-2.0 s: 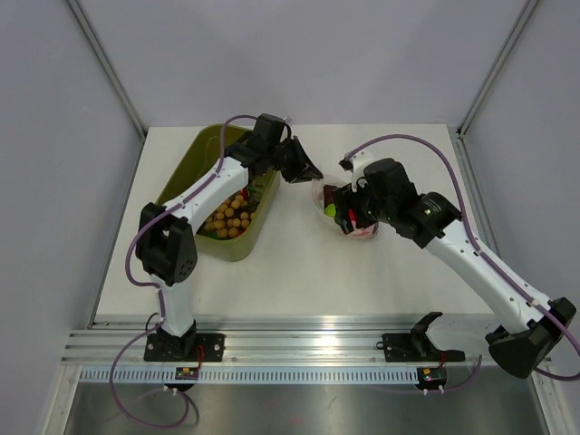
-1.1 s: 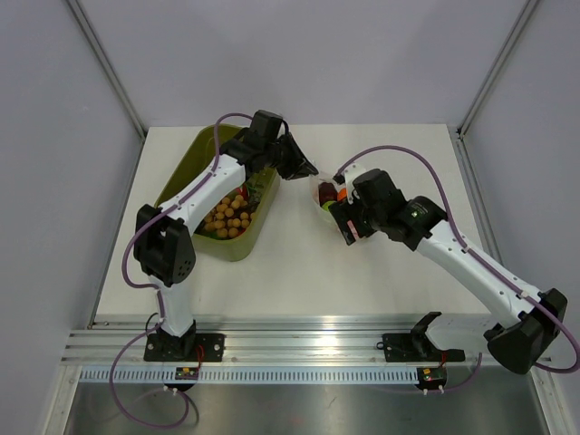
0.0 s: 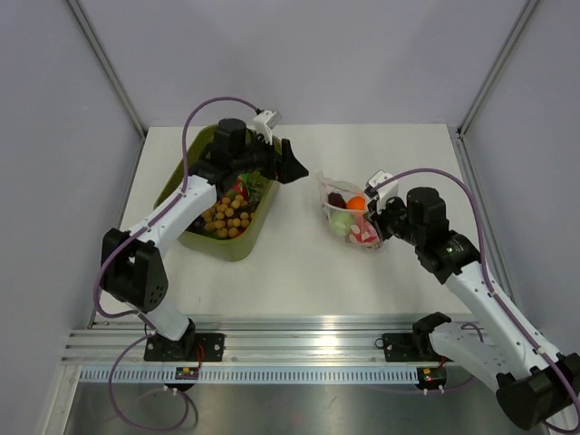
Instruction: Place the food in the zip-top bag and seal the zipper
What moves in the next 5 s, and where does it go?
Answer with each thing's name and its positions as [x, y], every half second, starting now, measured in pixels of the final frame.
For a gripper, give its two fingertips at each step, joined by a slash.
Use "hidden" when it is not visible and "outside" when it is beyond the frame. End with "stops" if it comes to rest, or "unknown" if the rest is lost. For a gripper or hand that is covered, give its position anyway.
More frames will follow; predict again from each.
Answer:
clear polka-dot zip-top bag: [350, 212] [345, 226] [345, 227] [345, 229] [344, 228] [333, 222] [332, 214] [331, 211] [328, 214] stops
orange fruit: [356, 205] [352, 220] [350, 222] [350, 223] [347, 222] [333, 219] [330, 215] [323, 210] stops
green fruit: [342, 224] [336, 238] [336, 239] [335, 240] [334, 241] [327, 239] [330, 235] [323, 231] stops
red fruit: [364, 233] [361, 246] [359, 247] [359, 248] [358, 247] [355, 236] [355, 224] [348, 221] stops
dark purple fruit: [335, 202] [330, 219] [328, 221] [327, 222] [325, 225] [306, 228] [306, 230] [298, 223] stops
robot's left gripper: [290, 164]/[308, 171] [299, 183]/[306, 207] [312, 180]/[314, 203] [318, 191]/[317, 203] [316, 198]/[316, 198] [303, 202]/[303, 202] [301, 200]/[301, 200] stops
robot's right gripper: [365, 214]/[365, 214] [360, 223]/[360, 223] [358, 227]/[358, 227] [359, 226]/[359, 226] [358, 225]/[358, 225] [362, 214]/[362, 214] [363, 198]/[374, 186] [353, 170]/[362, 158] [310, 184]/[316, 171] [301, 190]/[308, 176] [299, 190]/[300, 187]

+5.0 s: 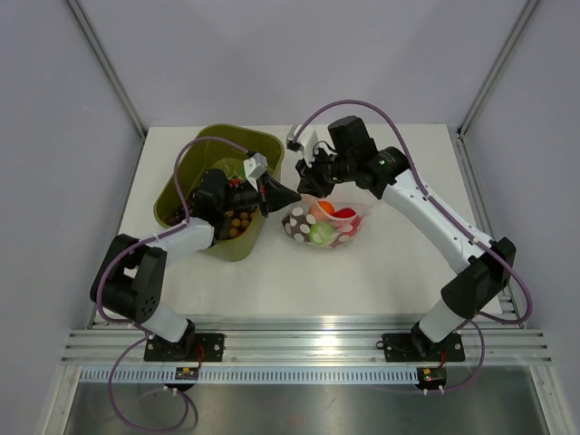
robot's left gripper: [302, 196]/[302, 196] [302, 196]/[303, 202] [297, 194]/[298, 202] [301, 191]/[302, 201] [306, 196]/[306, 200] [305, 198]/[305, 198] [304, 197]/[304, 197] [304, 197]/[304, 197] [304, 197]/[304, 197] [299, 197]/[299, 197] [294, 185]/[294, 185]
robot's right gripper: [299, 190]/[300, 187] [299, 188]/[300, 187] [302, 193]/[302, 192] [300, 194]/[301, 193] [303, 194]/[303, 193] [303, 194]/[303, 193] [300, 194]/[301, 190] [299, 192]/[300, 189] [299, 192]/[299, 191] [304, 193]/[304, 192] [327, 193]/[328, 193]

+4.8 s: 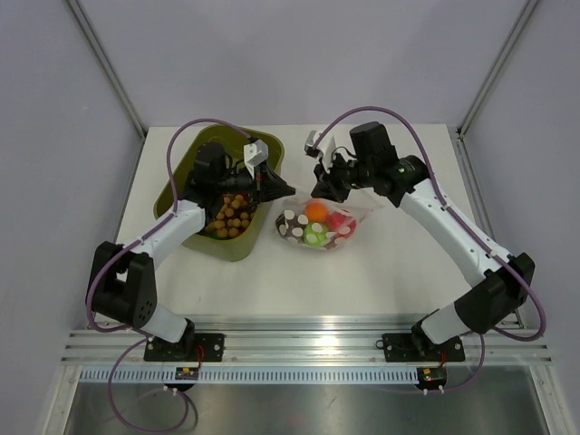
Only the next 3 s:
clear polka-dot zip-top bag: [323, 220] [321, 216] [324, 213] [327, 204] [366, 206] [414, 215] [414, 215]
orange fruit: [316, 213] [320, 210] [326, 208] [327, 200] [368, 197] [420, 198] [420, 199]
green fruit: [316, 235] [313, 229] [313, 225] [317, 216] [359, 214] [411, 217] [411, 217]
red fruit: [341, 224] [340, 226] [342, 226] [345, 217] [385, 216] [436, 221] [436, 221]
dark purple fruit: [291, 225] [293, 216] [297, 211] [298, 202] [340, 198] [394, 198] [394, 198]
robot's left gripper: [295, 190]/[295, 190] [291, 176]/[291, 176] [285, 170]/[285, 170] [298, 161]/[298, 161] [308, 137]/[319, 156] [278, 153]/[297, 172] [243, 192]/[270, 200]
robot's right gripper: [314, 192]/[314, 192] [354, 201]/[355, 200] [373, 215]/[374, 215] [384, 202]/[385, 201] [397, 160]/[406, 156] [417, 186]/[456, 188] [410, 193]/[445, 202]

